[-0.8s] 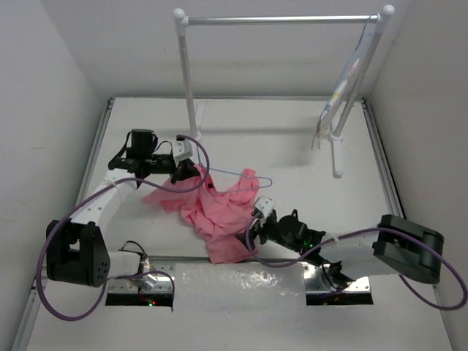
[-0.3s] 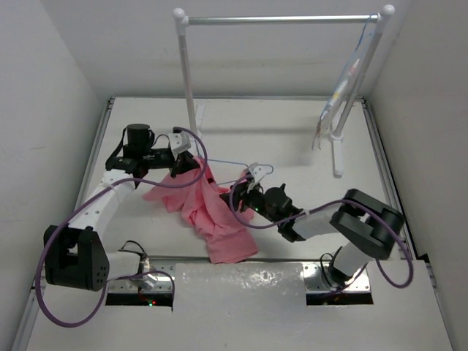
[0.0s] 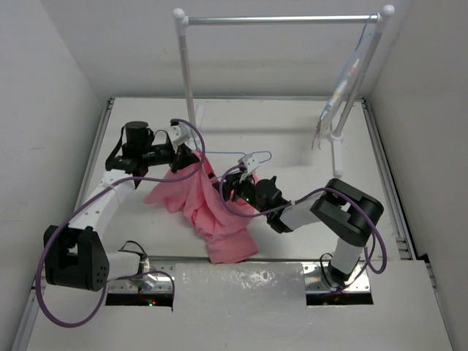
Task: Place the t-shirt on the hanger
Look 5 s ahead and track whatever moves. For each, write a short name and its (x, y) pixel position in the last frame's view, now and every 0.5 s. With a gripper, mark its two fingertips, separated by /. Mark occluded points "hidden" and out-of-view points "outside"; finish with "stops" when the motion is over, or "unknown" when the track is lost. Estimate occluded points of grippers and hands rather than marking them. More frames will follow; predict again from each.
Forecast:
pink t-shirt: (207, 205) (207, 206) (208, 206) (208, 207) (207, 205) (209, 204) (215, 204) (223, 205) (224, 205) (224, 204) (239, 205)
blue wire hanger: (214, 162) (213, 157) (213, 158) (213, 160) (212, 158) (212, 165) (210, 175) (216, 182) (222, 183) (225, 182) (243, 173)
robot's left gripper: (200, 157)/(201, 158) (200, 153)/(200, 155) (199, 153)/(200, 154) (201, 158)/(202, 159) (201, 153)/(201, 154) (198, 157)/(199, 158) (198, 171)/(198, 173) (207, 175)/(207, 176) (215, 181)/(215, 183) (214, 176)/(215, 178) (208, 171)/(208, 174)
robot's right gripper: (214, 182)/(224, 176) (217, 182)/(227, 178) (214, 194)/(226, 189) (205, 186)/(212, 183) (208, 195)/(215, 192) (240, 188)/(241, 188) (267, 177)/(268, 177) (254, 173)/(254, 173) (232, 185)/(245, 166) (224, 182)/(224, 182) (250, 174)/(251, 173)

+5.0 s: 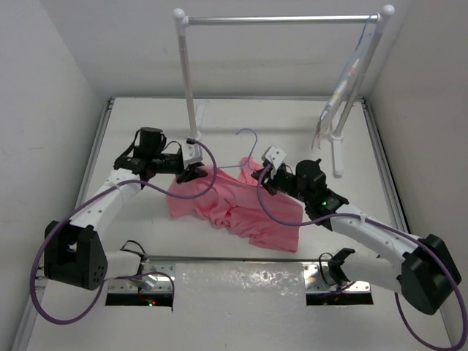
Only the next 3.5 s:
pink t-shirt: (239, 205) (263, 166) (276, 134) (289, 122) (293, 121) (294, 117) (300, 115) (304, 113)
blue wire hanger: (243, 173) (268, 127) (287, 82) (307, 60) (316, 61) (316, 64) stops
robot's left gripper: (206, 169)/(207, 174) (193, 146)/(201, 165) (181, 144)/(193, 160) (181, 146)/(193, 163) (181, 147)/(192, 164) (181, 149)/(192, 166) (147, 153)/(165, 160) (134, 163)/(153, 165)
robot's right gripper: (252, 173)/(252, 173) (270, 146)/(270, 146) (282, 65)/(283, 64) (312, 53)/(313, 53) (319, 58)/(319, 58) (298, 90)/(326, 84) (277, 155)/(304, 144) (289, 202)/(314, 197)

